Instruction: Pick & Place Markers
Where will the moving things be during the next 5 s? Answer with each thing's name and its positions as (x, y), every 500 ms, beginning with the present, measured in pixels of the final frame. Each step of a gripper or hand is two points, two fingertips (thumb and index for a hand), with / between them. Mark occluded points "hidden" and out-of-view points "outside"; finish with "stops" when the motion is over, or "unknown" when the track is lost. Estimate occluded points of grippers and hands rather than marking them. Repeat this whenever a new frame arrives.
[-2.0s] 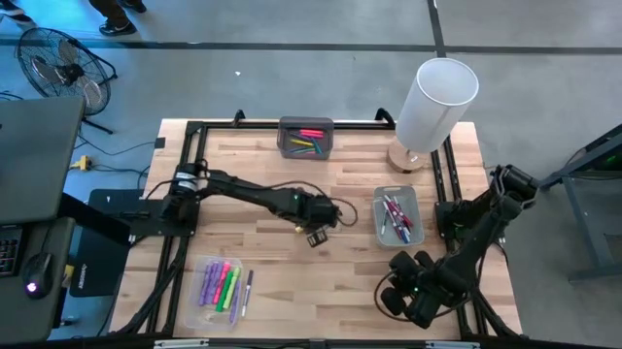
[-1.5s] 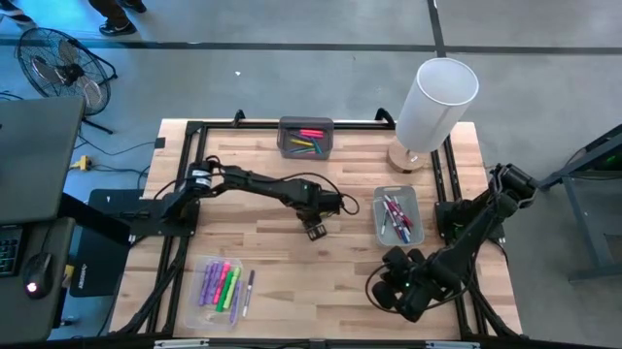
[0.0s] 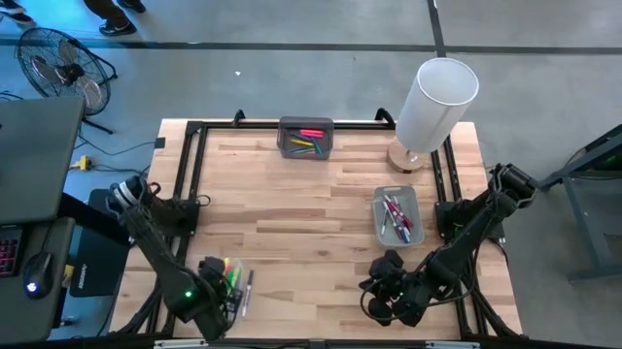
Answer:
purple and white pen: (248, 293) (248, 293) (248, 293) (248, 293) (248, 293) (248, 293) (248, 294) (249, 296) (255, 301) (263, 307) (266, 310)
robot's left gripper: (215, 288)/(219, 289) (204, 291)/(221, 300) (203, 257)/(216, 270) (210, 239)/(221, 252) (216, 248)/(229, 255) (220, 250)/(234, 254) (220, 252)/(234, 255) (223, 254)/(237, 257) stops
robot's right gripper: (360, 287)/(360, 287) (353, 288)/(353, 288) (308, 286)/(308, 286) (287, 287)/(287, 286) (276, 265)/(273, 254) (262, 275)/(256, 266) (258, 277)/(253, 267) (261, 285)/(255, 276) (269, 290)/(264, 283) (273, 298)/(266, 291) (281, 301)/(276, 296)

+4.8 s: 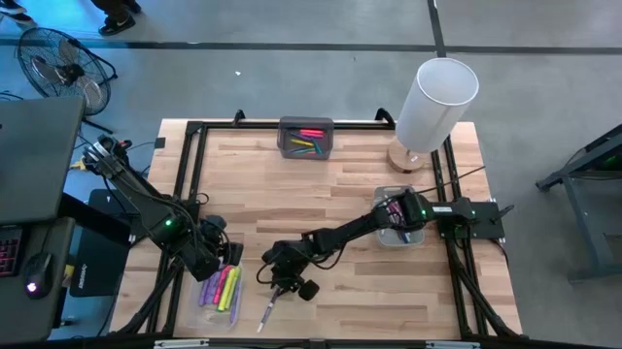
purple and white pen: (268, 310) (263, 309) (275, 287) hidden (381, 209) (367, 228) (351, 245) (342, 262) (337, 276) (336, 280) (336, 282)
robot's left gripper: (225, 254)/(239, 257) (228, 258)/(242, 260) (230, 257)/(242, 262) (232, 255)/(242, 263) (233, 256)/(243, 265) (241, 249)/(251, 257) (254, 223)/(266, 228) (293, 210)/(299, 223) (327, 234)/(323, 251) (331, 268)/(325, 284) (325, 275)/(322, 292)
robot's right gripper: (279, 298)/(272, 292) (281, 301)/(280, 300) (291, 279)/(290, 278) (334, 233)/(334, 231) (379, 224)/(381, 223) (393, 228)/(397, 226) (402, 204)/(406, 200) (402, 198)/(405, 194) (394, 199)/(397, 196) (388, 213)/(391, 211) (392, 230)/(395, 227)

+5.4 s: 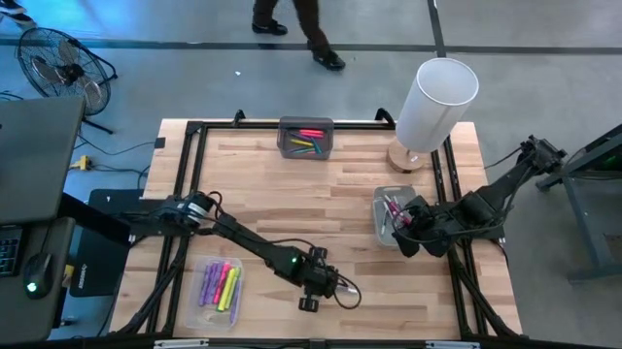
purple and white pen: (335, 283) (348, 259) (361, 234) (373, 209) (391, 206) (397, 206) (396, 209) stops
robot's left gripper: (323, 278)/(322, 283) (316, 265)/(316, 267) (329, 228)/(329, 229) (358, 215)/(358, 217) (378, 217)/(379, 218) (387, 212)/(391, 215) (380, 204)/(383, 210) (334, 201)/(334, 202) (279, 206)/(279, 206) (250, 212)/(250, 212) (245, 212)/(245, 212)
robot's right gripper: (393, 235)/(396, 233) (395, 241)/(398, 239) (396, 246)/(399, 244) (393, 244)/(396, 242) (391, 243)/(394, 241) (389, 245)/(392, 243) (390, 246)/(392, 244) (386, 248)/(388, 244) (370, 233)/(370, 233) (353, 221)/(353, 220) (347, 216)/(347, 215)

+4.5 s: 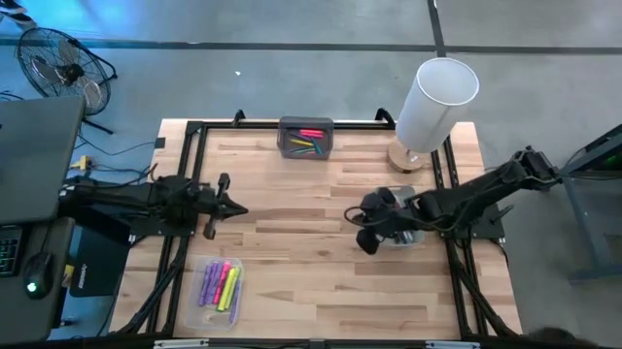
robot's right gripper: (353, 221)/(353, 220) (347, 216)/(347, 215) (356, 210)/(356, 210) (380, 201)/(380, 201) (393, 194)/(393, 194) (392, 200)/(392, 200) stops

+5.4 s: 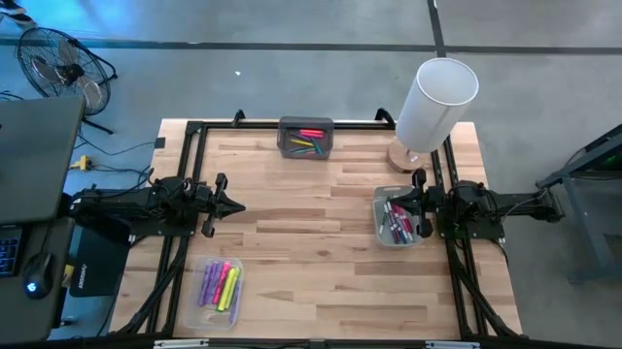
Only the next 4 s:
human hand: outside outside outside outside outside outside (4, 282)/(15, 262) (17, 278)/(29, 261) (17, 278)/(30, 262)
robot's left gripper: (246, 211)/(246, 211) (240, 224)/(240, 224) stops

